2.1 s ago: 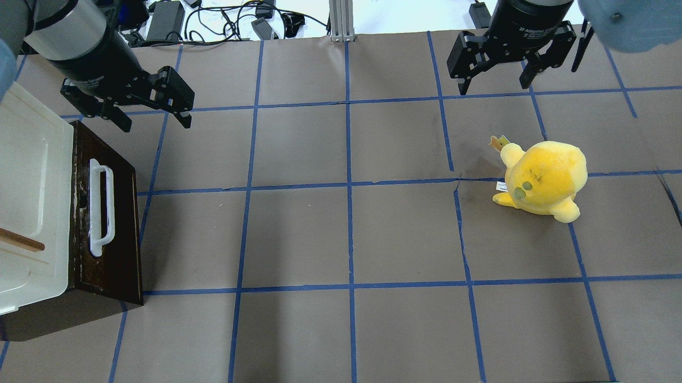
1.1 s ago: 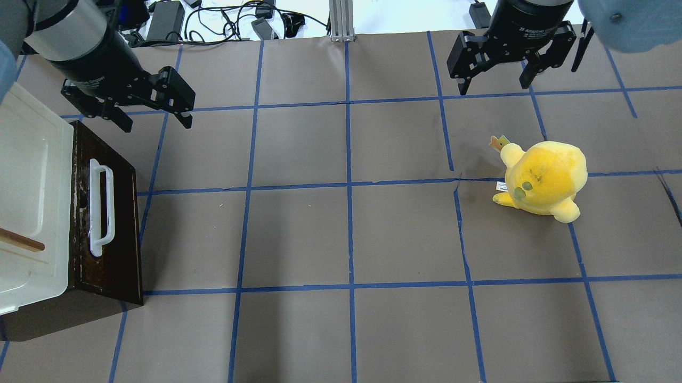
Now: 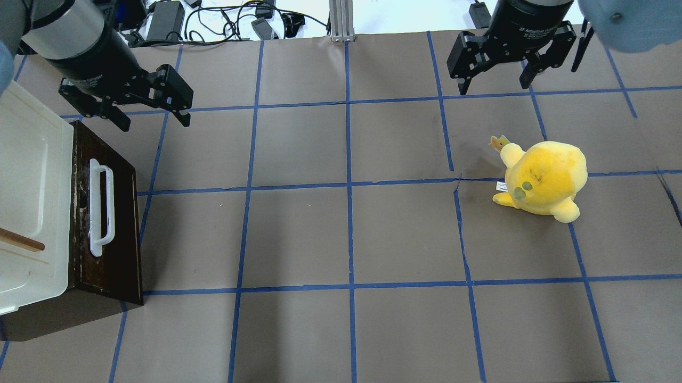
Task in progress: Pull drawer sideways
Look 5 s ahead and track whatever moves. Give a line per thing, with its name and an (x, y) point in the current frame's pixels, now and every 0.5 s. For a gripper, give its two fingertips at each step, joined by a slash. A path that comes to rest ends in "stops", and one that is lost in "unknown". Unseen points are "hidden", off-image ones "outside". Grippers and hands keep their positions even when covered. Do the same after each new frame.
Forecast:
robot's left gripper: (132, 127)/(187, 122) (124, 135)/(181, 128) (130, 157)/(182, 149) (129, 177)/(178, 173) (123, 177)/(168, 178) (112, 180)/(155, 180) (109, 183)/(147, 184) (105, 185)/(141, 186) (105, 188)/(139, 188) (105, 192)/(137, 193) (104, 193)/(136, 193)

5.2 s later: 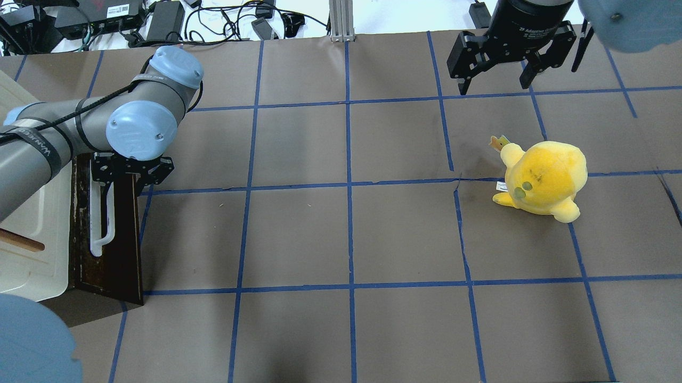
wooden drawer with white handle: (59, 214) (59, 214) (59, 214) (59, 214) (59, 214) (60, 214) (60, 214) (61, 214) (64, 213) (68, 211) (73, 211)
robot's left gripper: (105, 193)/(135, 194) (105, 194)/(132, 195) (99, 193)/(126, 194) (102, 193)/(125, 194) (103, 193)/(121, 194) (107, 194)/(115, 195) (106, 194)/(114, 194) (108, 193)/(116, 193) (111, 193)/(120, 193) (117, 191)/(125, 191) (120, 188)/(128, 189)

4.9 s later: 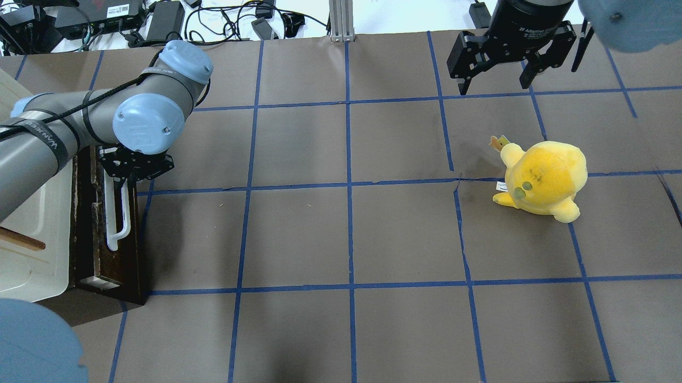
wooden drawer with white handle: (72, 211) (77, 210) (82, 208) (83, 208) (87, 208) (90, 208) (95, 207) (102, 206) (108, 205) (114, 205) (120, 204)
robot's left gripper: (119, 189)/(127, 189) (125, 186)/(133, 186) (129, 183)/(137, 184) (129, 184)/(137, 184) (130, 185)/(138, 185) (135, 185)/(143, 185) (142, 183)/(149, 183) (149, 182)/(157, 182) (157, 181)/(165, 181) (164, 180)/(171, 180) (171, 179)/(178, 179)

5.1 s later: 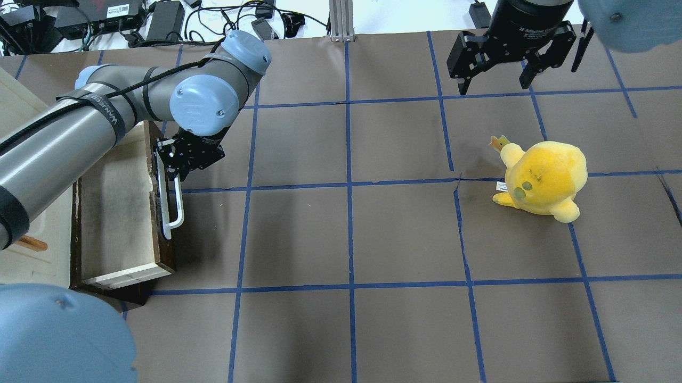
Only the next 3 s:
robot's left gripper: (171, 179)/(179, 179) (172, 178)/(180, 178) (159, 162)/(196, 162) (169, 133)/(219, 128) (158, 112)/(214, 108) (133, 106)/(189, 106) (137, 113)/(191, 111)

